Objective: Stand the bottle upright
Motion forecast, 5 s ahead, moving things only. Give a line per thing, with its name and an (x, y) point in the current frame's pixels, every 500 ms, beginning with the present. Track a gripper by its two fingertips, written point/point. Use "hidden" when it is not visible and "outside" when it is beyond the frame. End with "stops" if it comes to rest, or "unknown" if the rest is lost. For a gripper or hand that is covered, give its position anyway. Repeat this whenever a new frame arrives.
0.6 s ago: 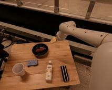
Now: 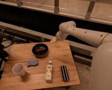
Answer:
robot's right gripper: (51, 44)/(61, 41) (51, 44)/(61, 41) (51, 44)/(61, 41) (51, 44)/(61, 41) (49, 45)/(59, 41) (48, 46)/(58, 42) (47, 47)/(56, 43) (46, 48)/(56, 43) (46, 49)/(55, 43) (47, 51)/(57, 47) (48, 54)/(57, 51)

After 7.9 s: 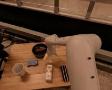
white labeled plastic bottle: (49, 72) (49, 72) (50, 74) (50, 75) stops
robot's right gripper: (45, 61)/(57, 57) (46, 63)/(58, 59) (50, 67)/(62, 63) (47, 67)/(59, 63) (46, 68)/(58, 63) (44, 68)/(57, 64) (44, 69)/(56, 64) (44, 70)/(56, 65) (43, 71)/(55, 65) (43, 71)/(55, 66) (45, 70)/(54, 66)

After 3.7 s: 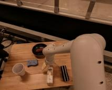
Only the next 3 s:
robot's right gripper: (43, 70)/(55, 65) (43, 71)/(55, 65) (44, 71)/(53, 66) (46, 69)/(55, 66) (46, 68)/(54, 65) (45, 67)/(54, 63) (46, 66)/(54, 63)

